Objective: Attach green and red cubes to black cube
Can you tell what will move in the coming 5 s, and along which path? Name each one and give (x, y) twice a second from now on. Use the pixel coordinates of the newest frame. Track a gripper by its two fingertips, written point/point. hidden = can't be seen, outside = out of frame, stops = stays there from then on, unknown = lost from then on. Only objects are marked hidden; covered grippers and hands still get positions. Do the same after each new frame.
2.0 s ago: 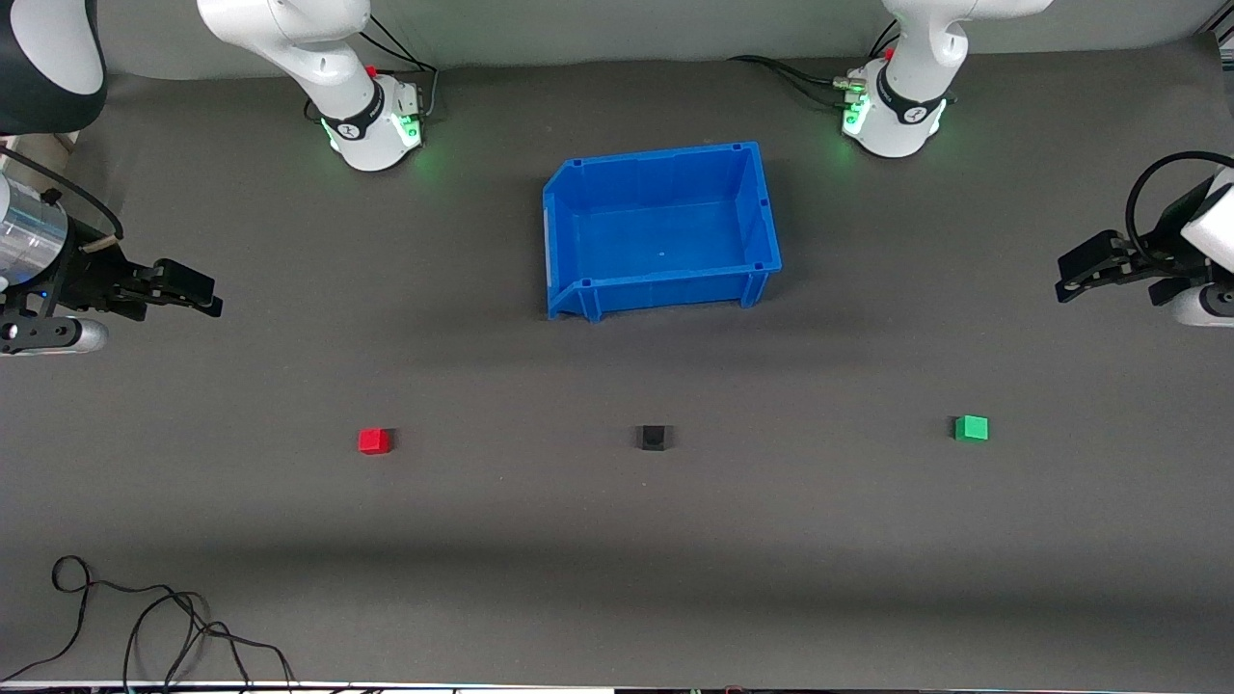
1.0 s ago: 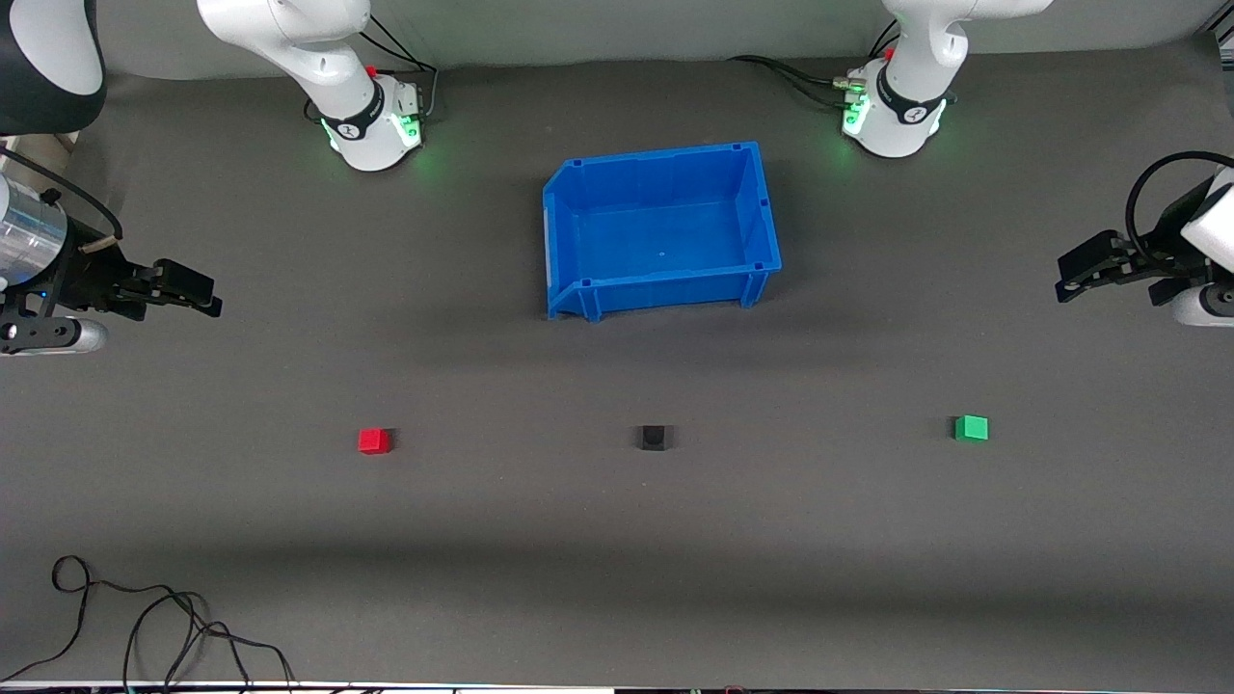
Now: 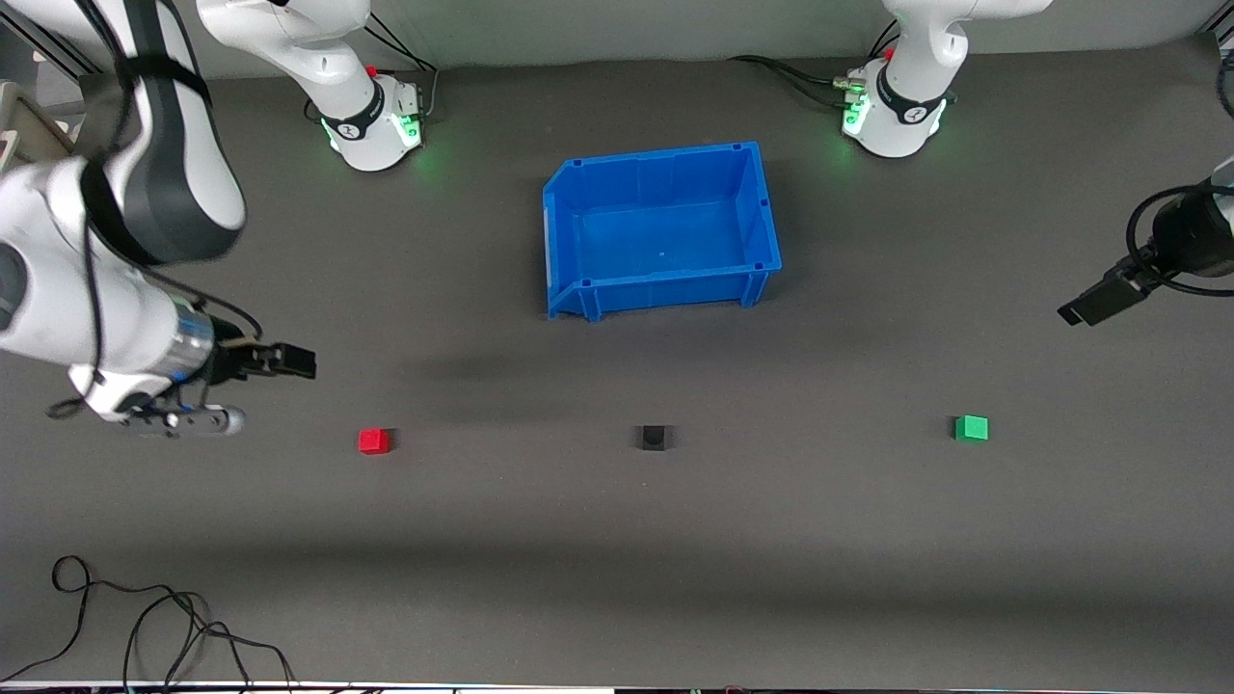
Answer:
red cube: (374, 441) (374, 441) (374, 441) (374, 441) (374, 441) (374, 441) (377, 441) (380, 440) (380, 440) (383, 450) (425, 461)
green cube: (972, 428) (972, 428) (972, 428) (972, 428) (972, 428) (972, 428) (972, 428) (972, 429) (976, 432) (949, 433) (860, 434)
robot's left gripper: (1068, 316)/(1122, 270) (1112, 335)/(1113, 265) (1102, 356)/(1085, 288) (1032, 388)/(1016, 331) (1009, 419)/(994, 368) (997, 439)/(983, 389) (986, 446)/(974, 396) (977, 440)/(970, 409) (980, 445)/(976, 424) (971, 448)/(966, 424) (861, 450)/(858, 426)
robot's right gripper: (250, 374)/(311, 373) (294, 413)/(350, 414) (327, 434)/(378, 435) (349, 440)/(397, 442) (357, 441)/(399, 443) (358, 444)/(395, 446) (359, 445)/(395, 447) (367, 447)/(391, 448) (368, 447)/(389, 448) (369, 451)/(387, 460) (425, 457)/(433, 477)

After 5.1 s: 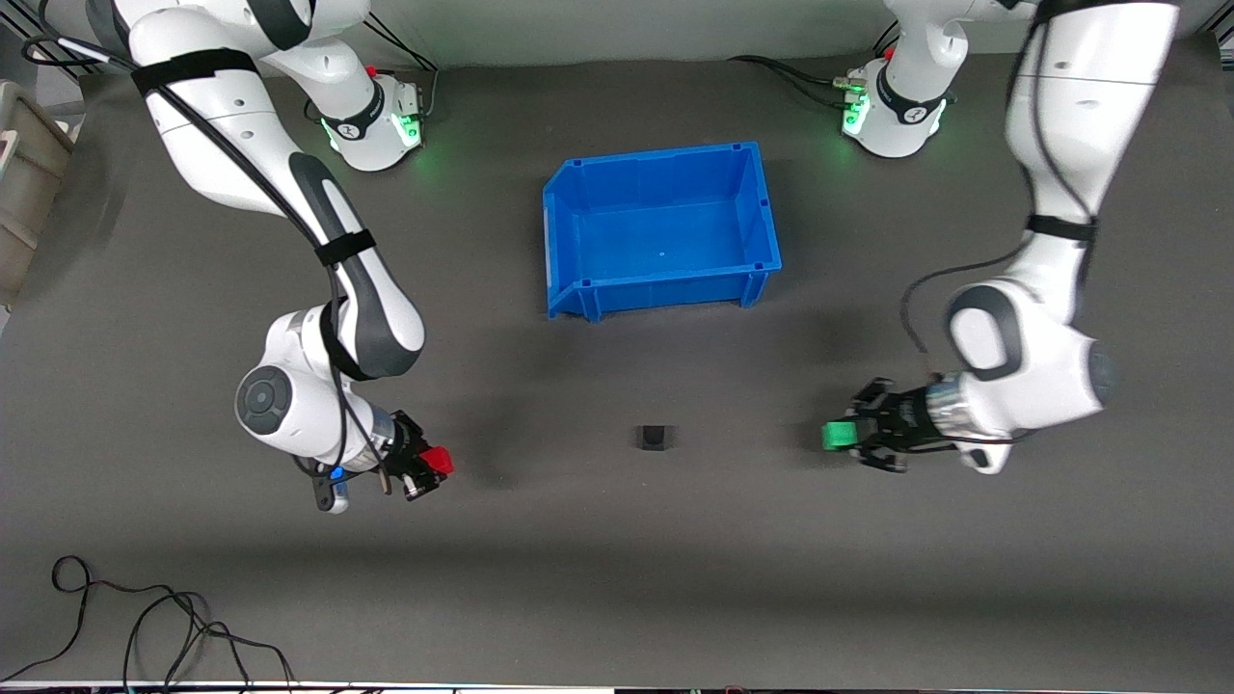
red cube: (436, 463) (514, 450) (575, 439) (600, 437) (614, 439) (623, 439) stops
green cube: (839, 434) (755, 434) (706, 430) (693, 435) (686, 437) (677, 435) stops
robot's left gripper: (839, 449)/(836, 426) (752, 447)/(747, 425) (704, 442)/(699, 421) (696, 453)/(691, 432) (690, 453)/(686, 432) (677, 447)/(674, 426) (672, 443)/(669, 422) (673, 450)/(670, 412) (696, 465)/(690, 414) (790, 474)/(790, 419) (950, 433)/(970, 381)
robot's right gripper: (436, 457)/(442, 478) (524, 449)/(523, 472) (576, 425)/(572, 446) (599, 431)/(592, 452) (612, 432)/(607, 452) (620, 431)/(616, 451) (622, 430)/(618, 450) (623, 431)/(619, 451) (624, 418)/(620, 464) (559, 411)/(566, 470) (334, 292)/(376, 349)

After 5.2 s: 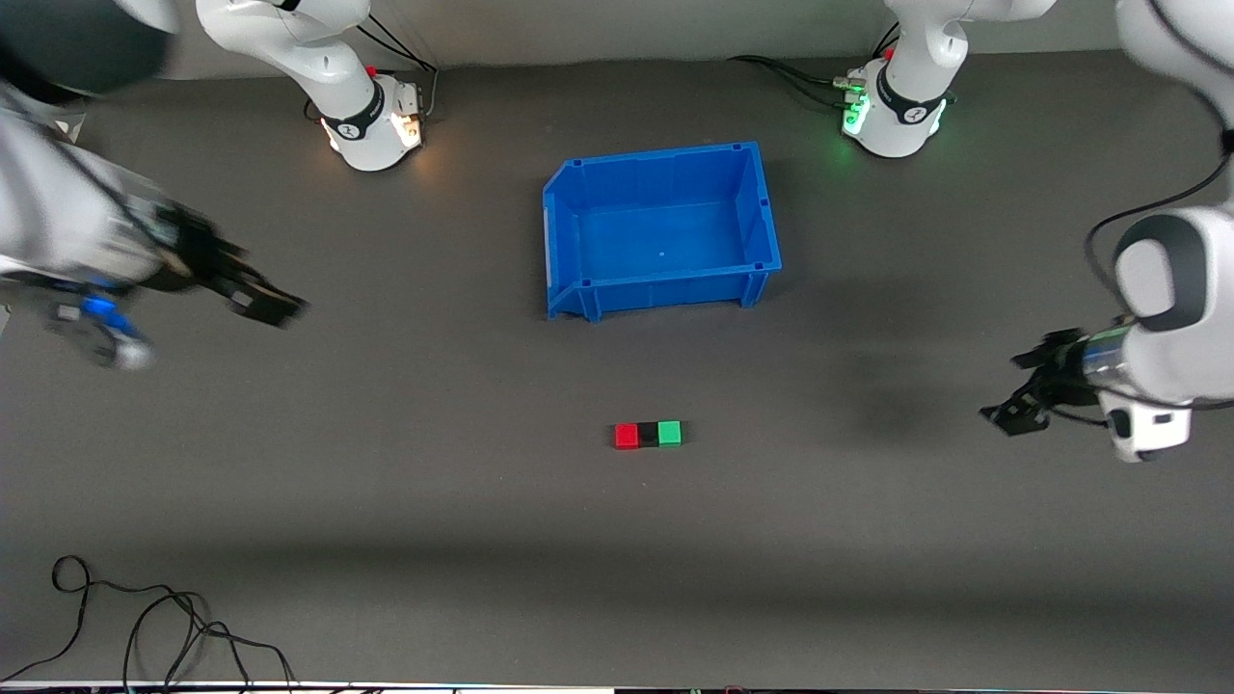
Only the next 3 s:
robot's left gripper: (985, 414)/(1014, 365) (1039, 346)/(1095, 318) (1062, 313)/(1136, 311) (1049, 299)/(1130, 297) (1041, 296)/(1124, 296) (1045, 296)/(1127, 295) (1050, 289)/(1134, 290)
robot's right gripper: (245, 260)/(300, 308) (95, 283)/(165, 293) (125, 340)/(196, 344) (129, 336)/(200, 338) (125, 316)/(193, 319) (120, 305)/(191, 307) (130, 310)/(199, 312)

